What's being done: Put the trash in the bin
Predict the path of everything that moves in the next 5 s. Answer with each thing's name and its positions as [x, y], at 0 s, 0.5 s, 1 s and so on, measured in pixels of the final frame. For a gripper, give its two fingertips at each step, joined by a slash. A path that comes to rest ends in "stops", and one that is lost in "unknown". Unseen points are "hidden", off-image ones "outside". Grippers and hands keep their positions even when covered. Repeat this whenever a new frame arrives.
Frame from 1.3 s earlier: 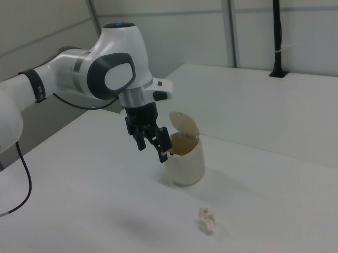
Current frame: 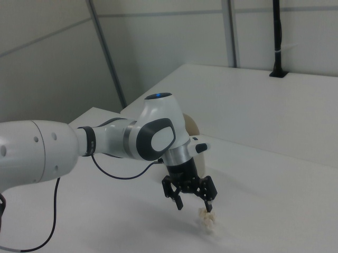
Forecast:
crumpled white paper: [207, 219] [207, 219] [207, 219] [209, 215] [206, 200] [197, 181] [187, 161] hidden hidden hidden hidden
gripper: [209, 210]/[183, 208] [213, 213]/[186, 212] [222, 221]/[196, 218] [220, 222]/[205, 221] [205, 183]/[197, 182] [184, 149]/[177, 149] [189, 143]/[176, 143] [190, 156]/[168, 153] [172, 170]/[152, 164] [161, 149]/[142, 139] [158, 146]/[138, 137]

